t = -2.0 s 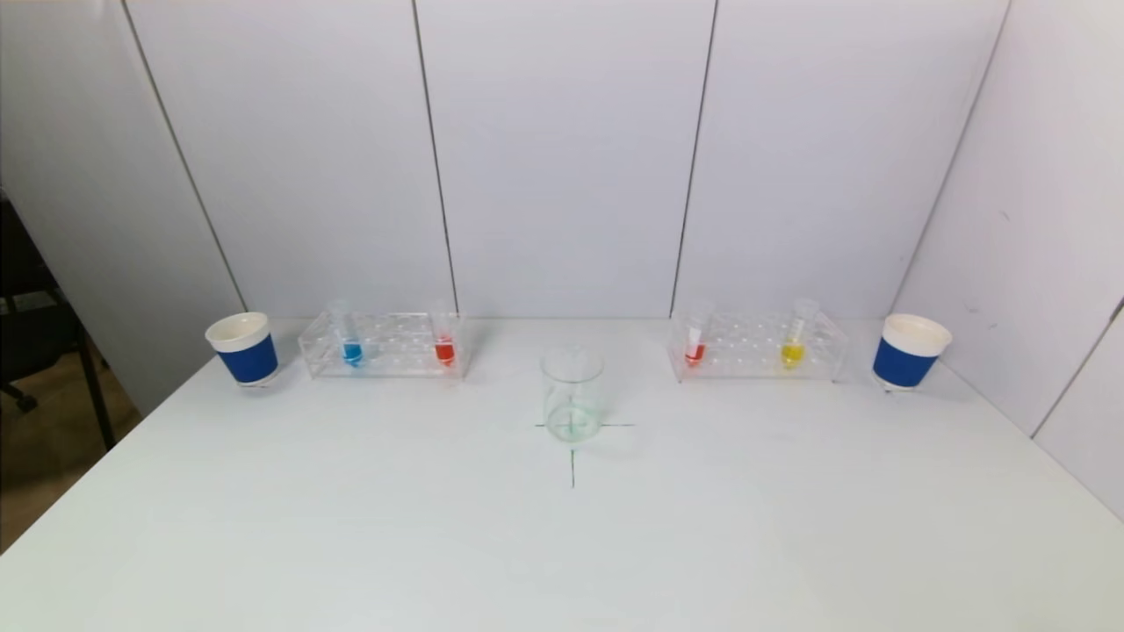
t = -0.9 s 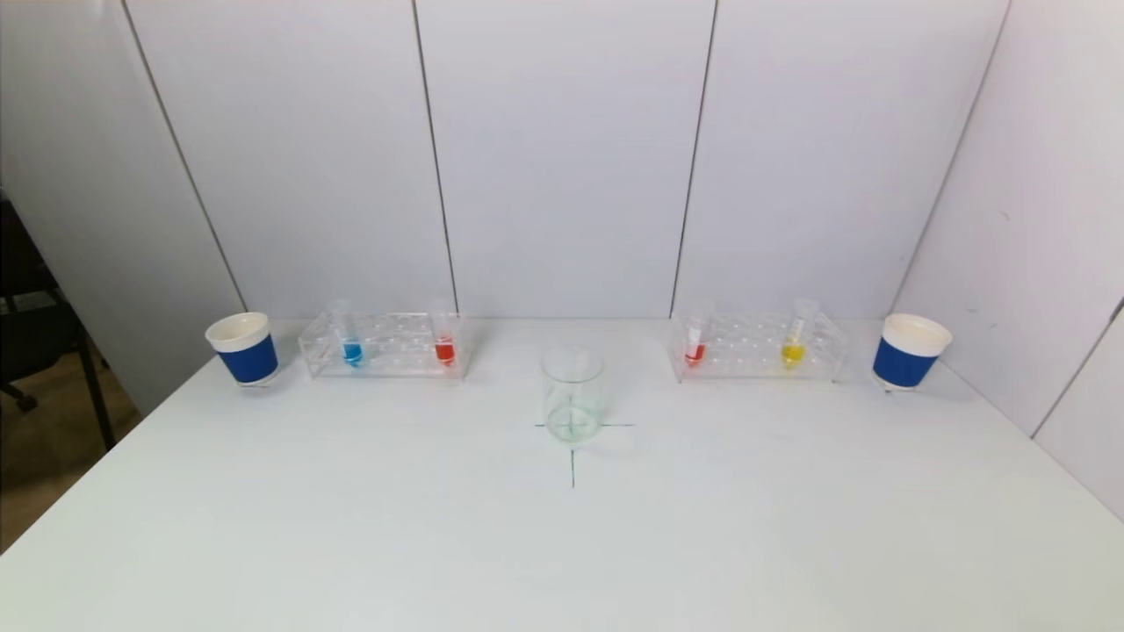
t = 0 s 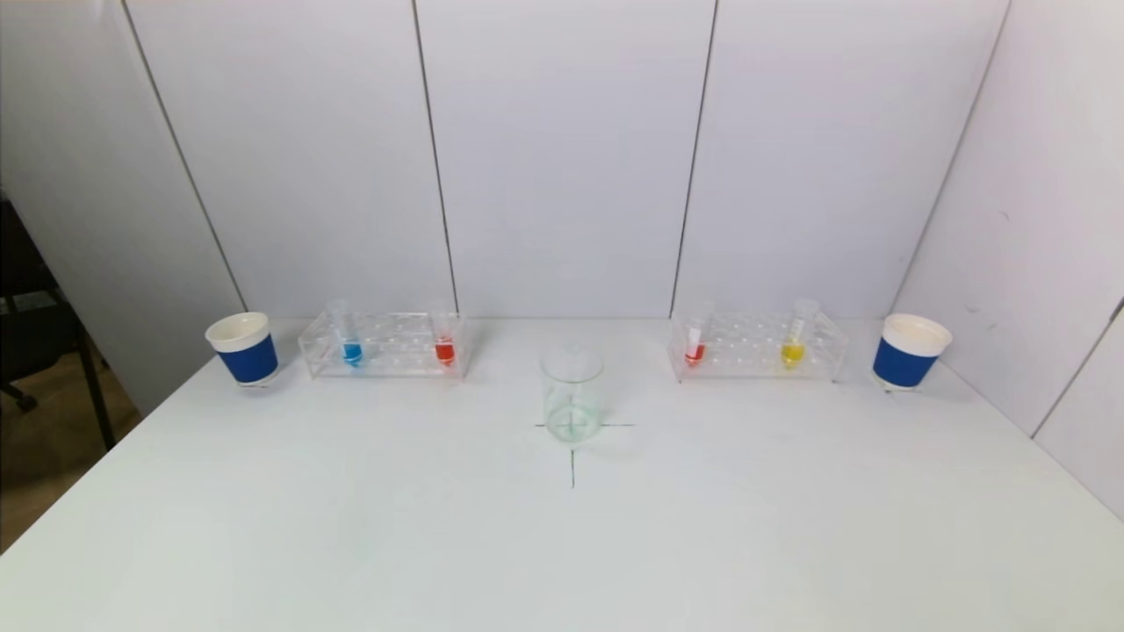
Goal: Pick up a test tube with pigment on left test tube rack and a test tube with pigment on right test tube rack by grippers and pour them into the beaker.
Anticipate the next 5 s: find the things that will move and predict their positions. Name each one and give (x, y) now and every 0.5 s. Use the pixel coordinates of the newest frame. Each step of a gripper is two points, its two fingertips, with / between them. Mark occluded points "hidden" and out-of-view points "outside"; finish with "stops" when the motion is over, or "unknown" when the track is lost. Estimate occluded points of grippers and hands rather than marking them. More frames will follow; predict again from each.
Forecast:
robot's left gripper: outside outside/(111, 307) (165, 284)/(265, 292) (238, 306)/(315, 313) (268, 329)/(336, 334) (282, 328)/(346, 333) (288, 318)/(352, 323) (293, 312)/(356, 319) (305, 307)/(366, 314) (313, 306)/(373, 313) (314, 306)/(374, 312)

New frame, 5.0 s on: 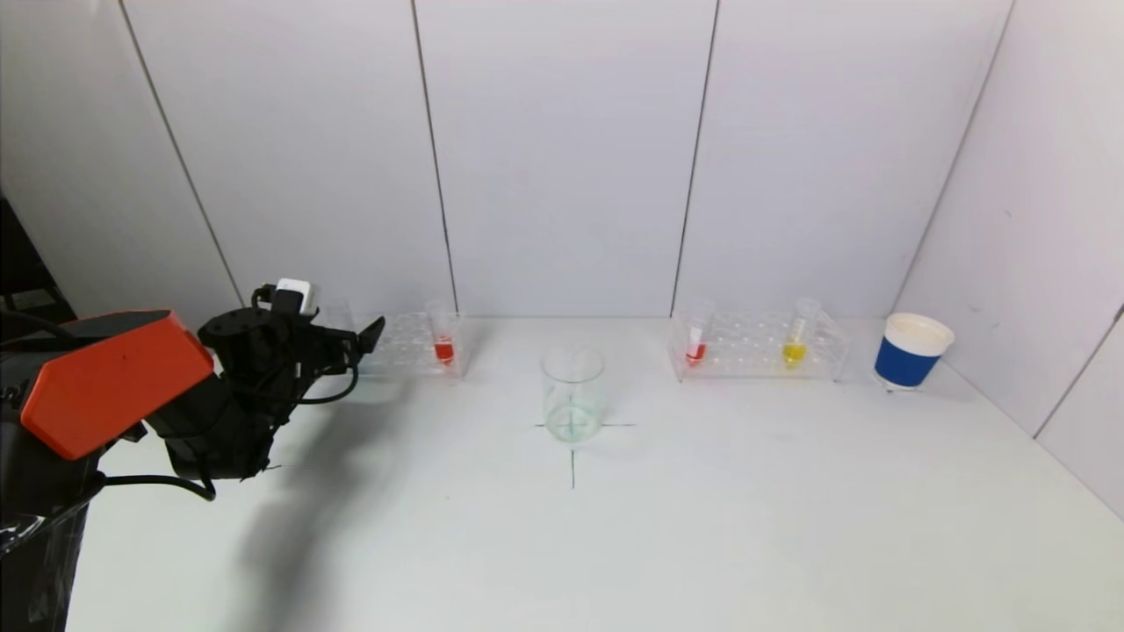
test tube with blue pigment: (348, 334) (348, 334) (348, 334) (348, 334) (348, 334) (348, 334) (347, 330) (345, 307) (341, 251) (367, 185) (453, 176)
robot's left gripper: (314, 306)/(374, 312) (312, 307)/(373, 313) (312, 307)/(373, 313) (315, 309)/(371, 315) (335, 311)/(351, 313) (336, 311)/(350, 313) (335, 307)/(349, 308) (332, 283)/(346, 285) (326, 224)/(342, 226) (356, 151)/(372, 154) (453, 142)/(466, 147)

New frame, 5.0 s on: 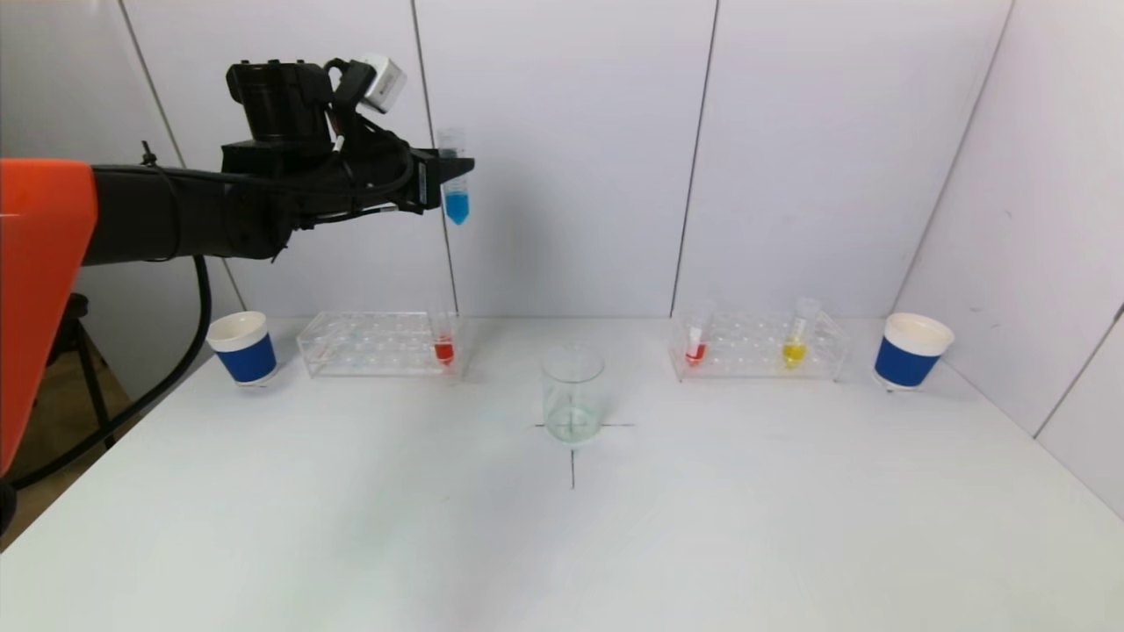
test tube with blue pigment: (453, 176) (509, 212) (546, 235) (554, 238) (561, 244) (563, 255) (565, 267) (565, 276) (564, 284) stops
robot's left gripper: (453, 142)/(466, 147) (524, 178)/(533, 189) (562, 218)/(567, 234) (570, 230)/(573, 247) (574, 227)/(576, 245) (576, 234)/(579, 251) (577, 243)/(579, 260) (577, 256)/(579, 272) (576, 265)/(577, 280) (576, 278)/(577, 293) (577, 278)/(578, 292)

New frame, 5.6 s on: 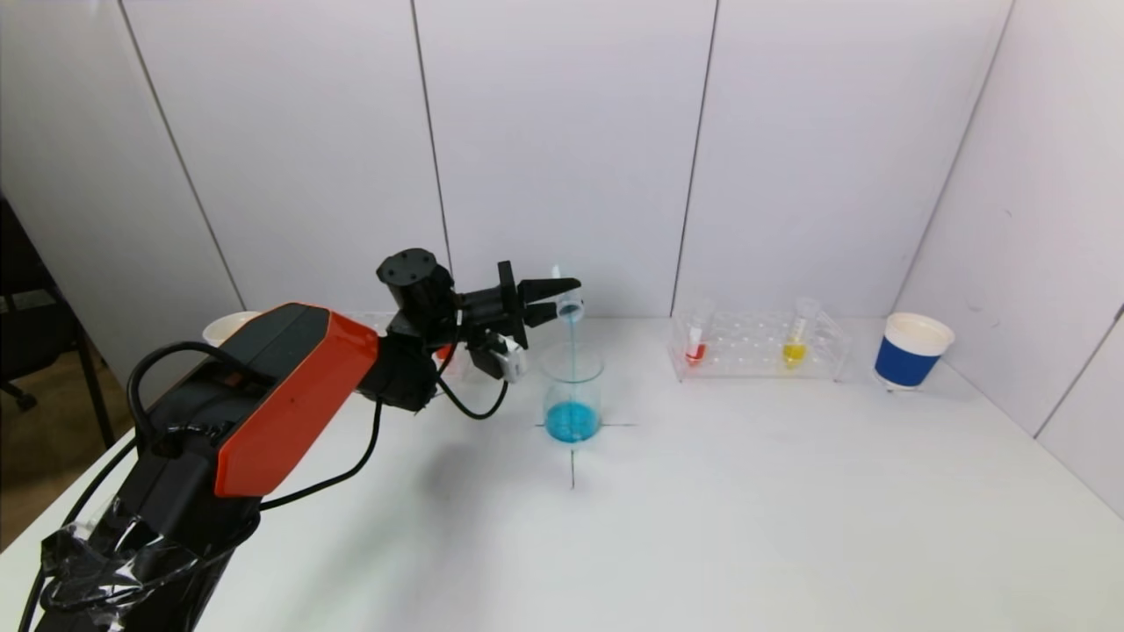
test tube with blue pigment: (565, 295) (565, 293) (567, 293) (561, 273) (508, 247) (431, 224) (355, 200) (258, 219) (200, 255) (216, 280) (228, 299)
robot's left gripper: (577, 276)/(579, 289) (578, 274)/(579, 287) (578, 273)/(580, 286) (573, 252)/(575, 267) (538, 218)/(543, 234) (478, 171)/(491, 182) (347, 162)/(364, 167) (237, 184)/(255, 186) (191, 230)/(209, 230) (201, 258)/(219, 258) (212, 271)/(229, 271)

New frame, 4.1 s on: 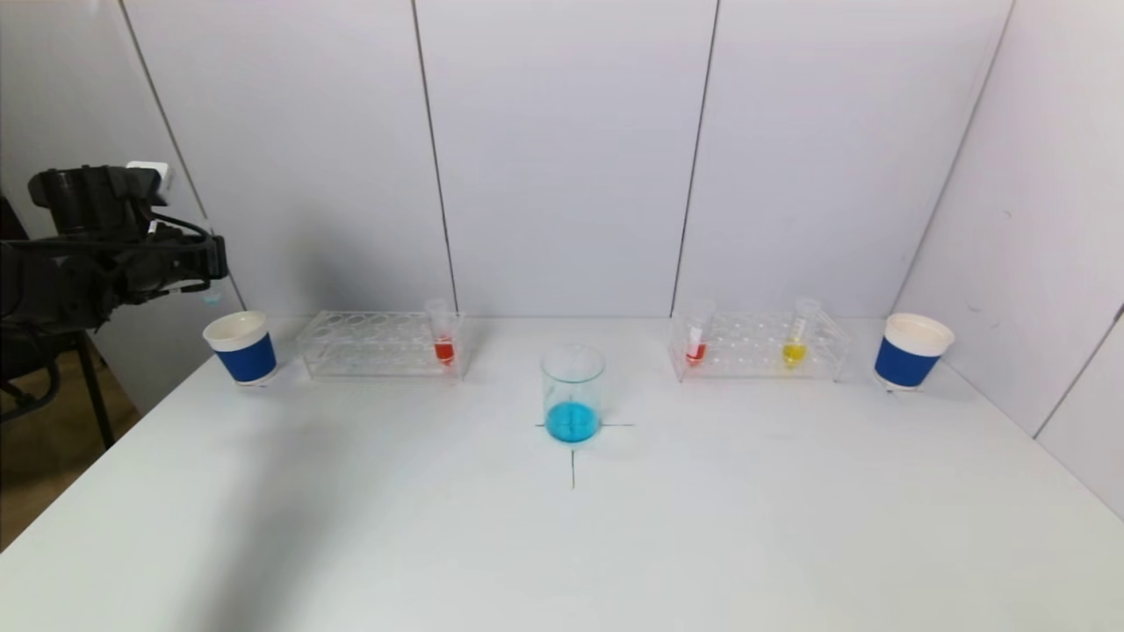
test tube with blue pigment: (204, 262) (220, 286) (231, 304) (237, 312) (238, 314) (237, 314) (237, 314) (240, 321) (244, 332) stops
robot's left gripper: (191, 238)/(209, 239) (204, 264)/(222, 264) (215, 277)/(232, 277) (222, 285)/(238, 285) (223, 287)/(239, 287) (222, 286)/(239, 286) (222, 286)/(239, 286) (218, 286)/(244, 286) (196, 286)/(264, 285) (183, 267)/(258, 267) (145, 250)/(235, 254)

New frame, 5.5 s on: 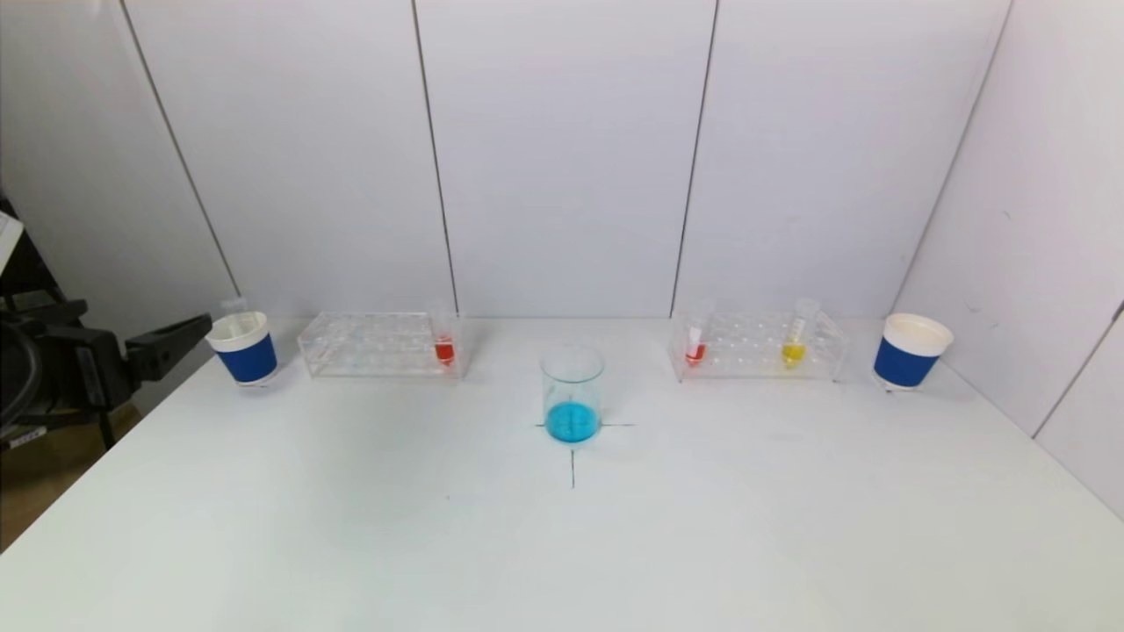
robot's left gripper: (74, 300)/(190, 309) outside/(116, 445) outside/(45, 589) outside/(11, 611) outside outside stops

